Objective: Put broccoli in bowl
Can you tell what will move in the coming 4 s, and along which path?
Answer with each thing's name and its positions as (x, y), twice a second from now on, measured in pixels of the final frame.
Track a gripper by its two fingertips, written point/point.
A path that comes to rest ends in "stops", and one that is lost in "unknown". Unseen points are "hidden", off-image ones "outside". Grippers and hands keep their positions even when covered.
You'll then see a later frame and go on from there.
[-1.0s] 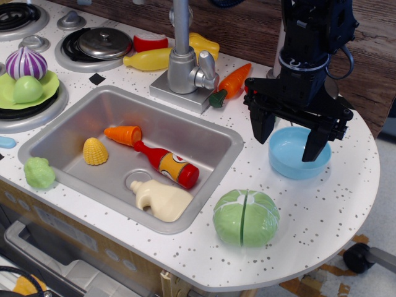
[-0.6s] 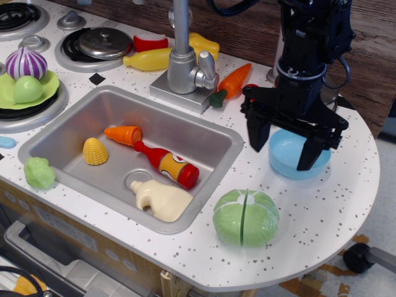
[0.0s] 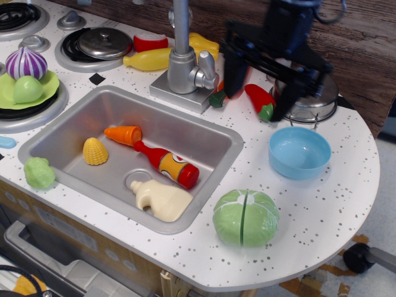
green toy broccoli: (40, 173) (40, 173) (40, 173) (40, 173) (40, 173) (39, 173) (40, 176) (74, 150) (170, 140)
black robot gripper: (230, 98)/(275, 121) (133, 98)/(173, 120) (72, 119)/(109, 139) (21, 140)/(55, 157) (12, 160)/(46, 174) (20, 173)/(54, 187) (24, 176)/(57, 189) (59, 153)/(94, 166) (153, 144)/(189, 161)

